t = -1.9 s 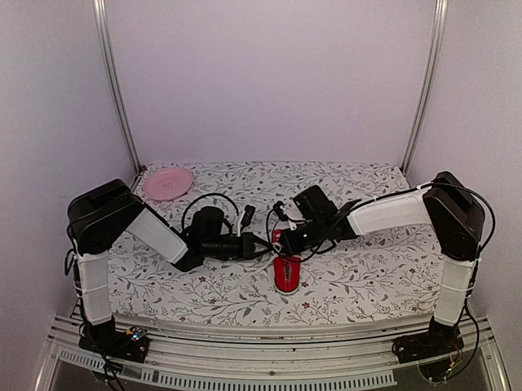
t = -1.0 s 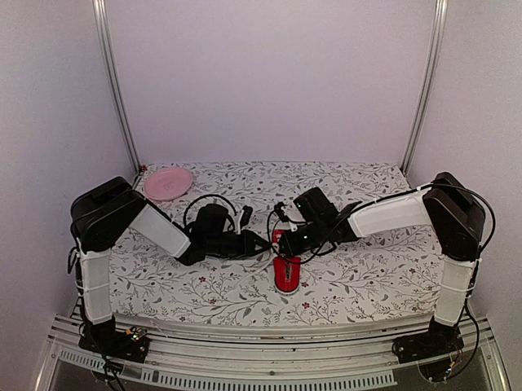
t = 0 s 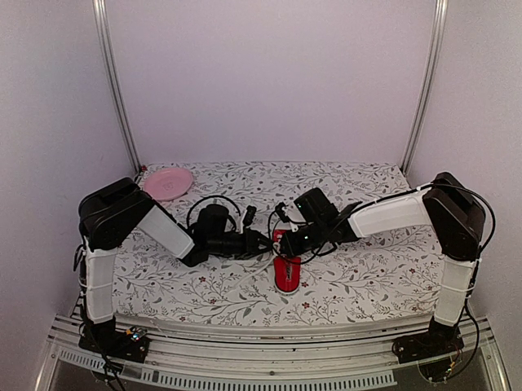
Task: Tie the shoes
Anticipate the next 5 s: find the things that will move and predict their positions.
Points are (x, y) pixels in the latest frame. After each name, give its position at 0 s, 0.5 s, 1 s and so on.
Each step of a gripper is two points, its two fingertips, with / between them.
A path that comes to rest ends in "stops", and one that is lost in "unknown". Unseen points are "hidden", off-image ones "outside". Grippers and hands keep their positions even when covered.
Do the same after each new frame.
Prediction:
robot's right gripper: (278, 250)/(278, 250) (278, 250)/(278, 250) (278, 250)/(278, 250) (279, 248)/(280, 248) (281, 236)/(291, 232) (271, 246)/(281, 243) (284, 234)/(284, 234) (303, 242)/(303, 242) stops

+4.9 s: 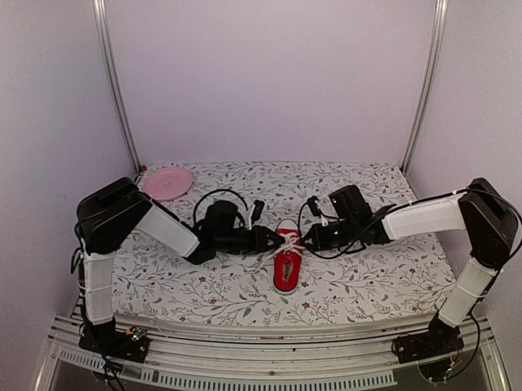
robot's left gripper: (280, 243)/(284, 241) (273, 249)/(274, 248) (262, 253)/(262, 253) (256, 251)/(256, 250) (259, 231)/(268, 232) (281, 239)/(288, 245) (284, 246)/(290, 251) (287, 246)/(290, 250) (288, 245)/(290, 246) (287, 245)/(289, 247) (256, 211)/(271, 217)
robot's right gripper: (302, 242)/(303, 242) (308, 243)/(308, 243) (316, 245)/(316, 245) (320, 249)/(320, 249) (312, 244)/(324, 243) (297, 234)/(305, 234) (291, 237)/(296, 237) (292, 238)/(292, 238) (301, 235)/(302, 235) (315, 236)/(316, 236) (326, 216)/(344, 218)

